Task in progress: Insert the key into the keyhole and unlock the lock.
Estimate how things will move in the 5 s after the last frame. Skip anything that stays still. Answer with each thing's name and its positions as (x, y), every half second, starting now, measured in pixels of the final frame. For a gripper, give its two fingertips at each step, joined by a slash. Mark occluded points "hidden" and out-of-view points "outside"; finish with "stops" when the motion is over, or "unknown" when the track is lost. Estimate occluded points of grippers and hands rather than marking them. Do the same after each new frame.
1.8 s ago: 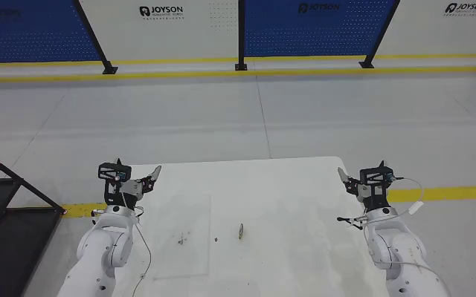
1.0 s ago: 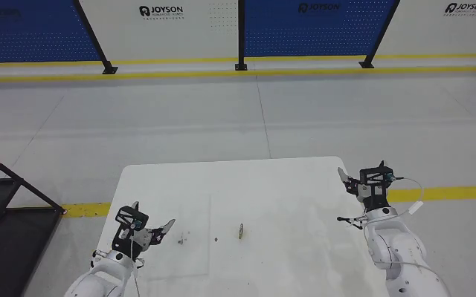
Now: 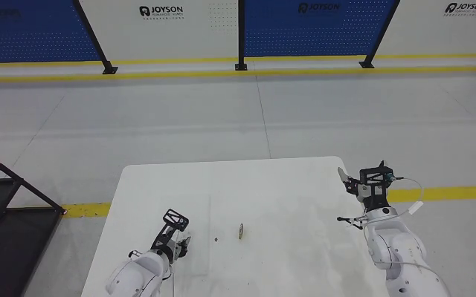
robot's left gripper: (168, 229)/(190, 241) (173, 233)/(191, 244) (174, 235)/(190, 244) (176, 237)/(186, 243) (176, 240)/(180, 242) (174, 239)/(179, 242) (173, 240)/(178, 242) (174, 241)/(175, 241) (175, 238)/(175, 239) (182, 243)/(183, 243) (178, 241)/(178, 242)
robot's right gripper: (332, 165)/(379, 158) (332, 165)/(379, 158) (332, 165)/(379, 158) (332, 165)/(379, 158) (332, 165)/(379, 158) (332, 165)/(379, 158) (332, 165)/(379, 158) (332, 165)/(379, 158) (332, 165)/(379, 158) (327, 170)/(373, 160) (279, 234)/(307, 205)

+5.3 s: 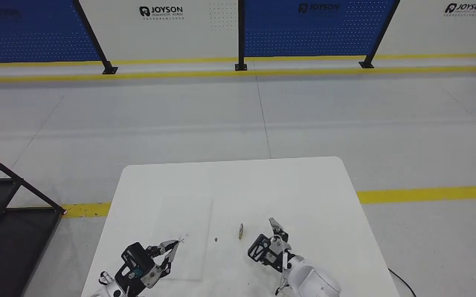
small silver key: (179, 241) (175, 238) (175, 238) (175, 238) (175, 238) (176, 238) (187, 235) (208, 239) (213, 235) (225, 226) (231, 220)
brass padlock: (241, 232) (241, 232) (241, 232) (241, 232) (241, 231) (242, 228) (248, 222) (255, 227) (253, 221) (255, 211) (255, 211)
robot's left gripper: (178, 241)/(178, 242) (172, 239)/(173, 239) (173, 239)/(173, 239) (172, 239)/(173, 239) (172, 239)/(173, 239) (172, 239)/(173, 239) (186, 236)/(186, 236) (205, 239)/(205, 240) (209, 235)/(209, 235) (220, 226)/(220, 226) (223, 218)/(223, 219)
robot's right gripper: (246, 248)/(272, 215) (234, 246)/(261, 213) (222, 247)/(253, 219) (228, 233)/(247, 220) (232, 229)/(243, 222) (236, 224)/(237, 223) (241, 219)/(242, 218) (250, 224)/(251, 223) (249, 217)/(249, 216) (252, 206)/(252, 205) (252, 206)/(252, 205)

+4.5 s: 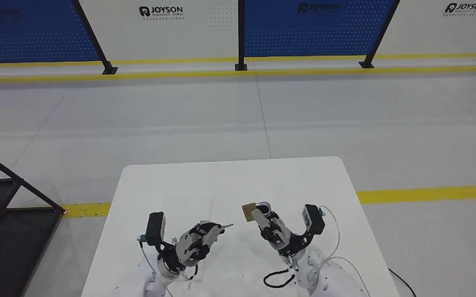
small silver key: (225, 226) (231, 220) (235, 216) (237, 216) (237, 215) (234, 213) (231, 210) (237, 209) (239, 206) stops
brass padlock: (255, 211) (255, 211) (255, 211) (255, 211) (255, 210) (258, 208) (261, 204) (260, 203) stops
robot's left gripper: (220, 226)/(220, 226) (223, 218)/(223, 219) (230, 215)/(230, 216) (231, 215)/(231, 216) (233, 214)/(233, 214) (229, 212)/(229, 212) (225, 209)/(225, 209) (232, 207)/(232, 207) (233, 205)/(233, 205) stops
robot's right gripper: (252, 206)/(252, 205) (252, 206)/(252, 205) (252, 206)/(252, 205) (252, 206)/(252, 205) (252, 206)/(252, 205) (260, 199)/(259, 198) (257, 198)/(257, 197) (256, 196)/(256, 195) stops

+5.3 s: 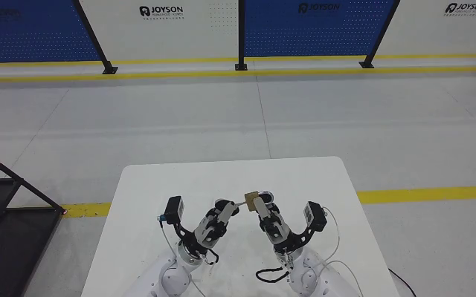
brass padlock: (258, 200) (258, 200) (260, 199) (263, 198) (263, 198) (263, 198) (264, 197) (265, 196) (265, 195) (264, 196) (271, 194)
robot's right gripper: (254, 193)/(254, 193) (254, 194)/(253, 193) (260, 192)/(260, 191) (260, 191)/(260, 190) (260, 191)/(260, 190) (260, 191)/(260, 190) (262, 188)/(262, 188) (261, 189)/(261, 188) (261, 188)/(261, 188) (260, 188)/(260, 188) (267, 187)/(267, 186)

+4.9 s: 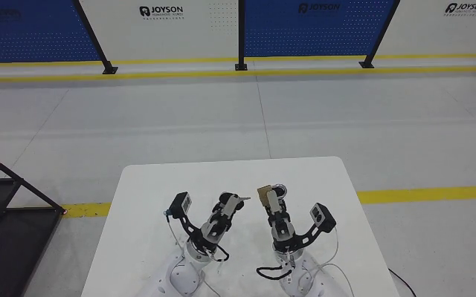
small silver key: (242, 199) (244, 197) (246, 195) (249, 195) (250, 195) (250, 193) (246, 192) (232, 187) (220, 183) (209, 180) (221, 199)
brass padlock: (271, 194) (270, 192) (269, 192) (269, 191) (269, 191) (271, 189) (265, 187) (258, 187) (255, 189) (260, 185) (261, 183)
robot's left gripper: (236, 195)/(236, 196) (239, 194)/(239, 194) (241, 192)/(241, 192) (243, 191)/(243, 191) (246, 191)/(246, 191) (244, 189)/(244, 189) (241, 188)/(241, 188) (228, 184)/(228, 184) (212, 179)/(212, 180) (204, 177)/(204, 177) (221, 206)/(222, 206)
robot's right gripper: (269, 186)/(268, 186) (266, 184)/(266, 183) (267, 183)/(266, 183) (266, 183)/(266, 183) (266, 183)/(266, 183) (268, 181)/(267, 181) (267, 179)/(266, 178) (256, 177)/(255, 177) (250, 182)/(250, 181) (257, 176)/(256, 176) (256, 175)/(256, 175)

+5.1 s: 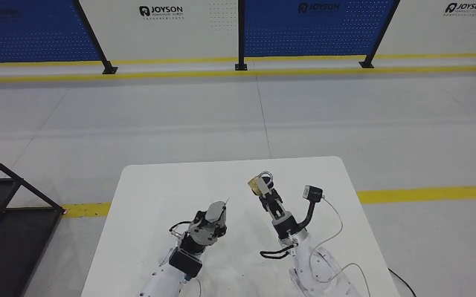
small silver key: (225, 204) (232, 208) (234, 212) (228, 213) (231, 213) (231, 212) (230, 209) (230, 206) (231, 204) stops
brass padlock: (260, 183) (259, 183) (257, 184) (252, 186) (245, 186) (237, 188) stops
robot's left gripper: (225, 209)/(226, 210) (226, 207)/(227, 208) (242, 223)/(242, 223) (232, 221)/(232, 221) (232, 222)/(233, 222) (233, 219)/(233, 219) (232, 217)/(232, 217) (233, 215)/(233, 215) (233, 212)/(233, 212) (233, 210)/(233, 210) (235, 209)/(235, 209)
robot's right gripper: (255, 175)/(255, 175) (255, 175)/(255, 175) (253, 173)/(253, 173) (246, 178)/(246, 178) (242, 182)/(242, 182) (228, 182)/(229, 182) stops

